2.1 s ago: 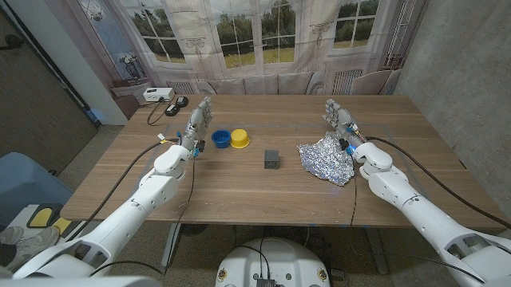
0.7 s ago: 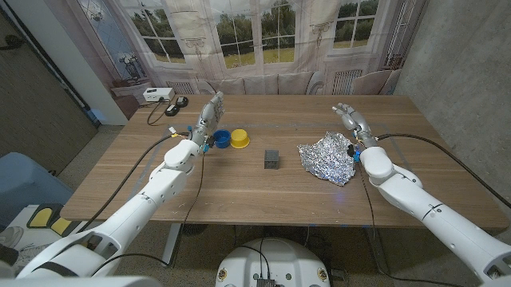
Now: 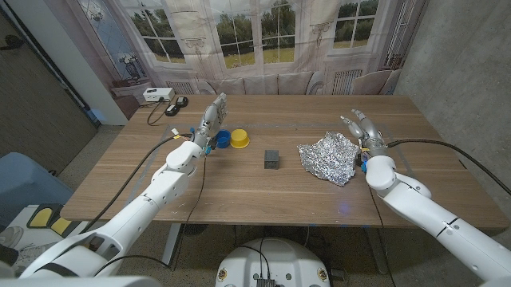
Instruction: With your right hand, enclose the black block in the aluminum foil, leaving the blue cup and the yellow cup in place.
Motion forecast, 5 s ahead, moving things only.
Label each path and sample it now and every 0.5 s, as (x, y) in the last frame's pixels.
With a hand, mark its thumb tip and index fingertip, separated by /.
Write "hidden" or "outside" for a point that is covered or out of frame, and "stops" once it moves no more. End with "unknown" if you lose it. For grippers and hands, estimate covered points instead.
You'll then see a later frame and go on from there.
crumpled aluminum foil sheet: (328, 159) (328, 159) (328, 159) (328, 159) (328, 159) (328, 159) (327, 159) (325, 161) (326, 159) (324, 156) (318, 151)
right robot hand: (341, 117)/(353, 110) (347, 123)/(362, 116) (349, 129)/(366, 122) (349, 135)/(367, 125) (349, 140)/(367, 129) (349, 144)/(364, 132) (350, 147)/(362, 134) (351, 149)/(360, 135) (353, 146)/(359, 131) (352, 142)/(356, 126) (348, 137)/(350, 121)

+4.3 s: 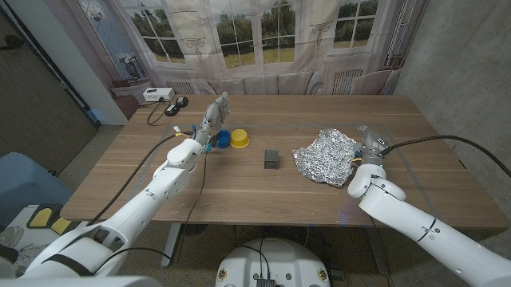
crumpled aluminum foil sheet: (327, 158) (321, 153) (315, 148) (309, 143) (299, 145) (288, 147) (279, 150) (275, 152) stops
right robot hand: (354, 144)/(358, 128) (350, 139)/(352, 123) (346, 134)/(347, 117) (342, 128)/(342, 112) (329, 128)/(327, 112) (317, 128)/(313, 112) (306, 130)/(300, 113) (300, 132)/(294, 117) (297, 133)/(290, 120) (290, 130)/(291, 121) (292, 124)/(293, 117)

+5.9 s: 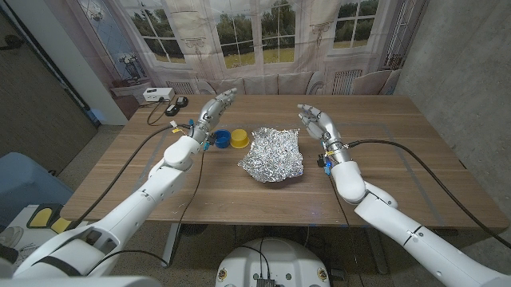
crumpled aluminum foil sheet: (273, 155) (273, 155) (273, 155) (273, 155) (273, 155) (273, 157) (274, 161) (275, 161) (277, 163) stops
right robot hand: (299, 115)/(298, 105) (286, 127)/(282, 112) (272, 138)/(269, 120) (264, 147)/(263, 129) (264, 155)/(261, 136) (266, 161)/(264, 143) (269, 165)/(268, 149) (270, 163)/(268, 144) (273, 163)/(272, 146) stops

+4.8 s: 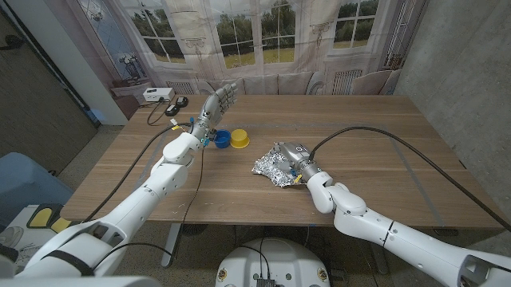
right robot hand: (274, 163)/(275, 147) (274, 161)/(276, 145) (273, 159)/(277, 142) (273, 158)/(279, 141) (273, 158)/(275, 140) (272, 155)/(268, 134) (283, 148)/(271, 132) (288, 149)/(274, 136) (288, 151)/(275, 142) (288, 156)/(278, 149) (288, 156)/(277, 147)

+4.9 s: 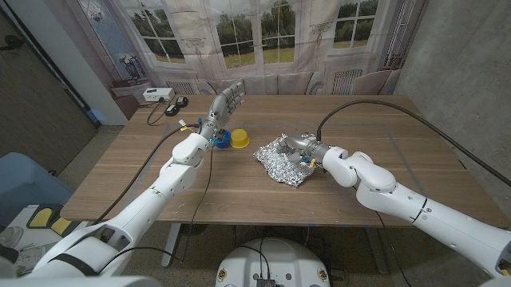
right robot hand: (287, 157)/(278, 149) (288, 153)/(275, 140) (287, 150)/(274, 133) (291, 155)/(280, 142) (295, 159)/(287, 148) (294, 156)/(280, 147) (294, 157)/(279, 146) (294, 159)/(280, 146) (295, 157)/(283, 145) (296, 154)/(285, 144) (296, 152)/(286, 142)

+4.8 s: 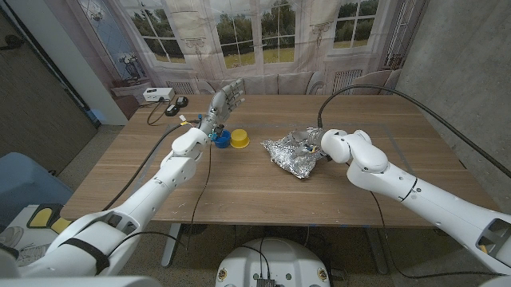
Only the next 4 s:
right robot hand: (296, 152)/(287, 143) (295, 152)/(285, 142) (295, 152)/(283, 140) (293, 152)/(283, 143) (293, 152)/(283, 143) (293, 152)/(284, 142) (294, 151)/(285, 140) (291, 147)/(285, 136) (280, 138)/(281, 127)

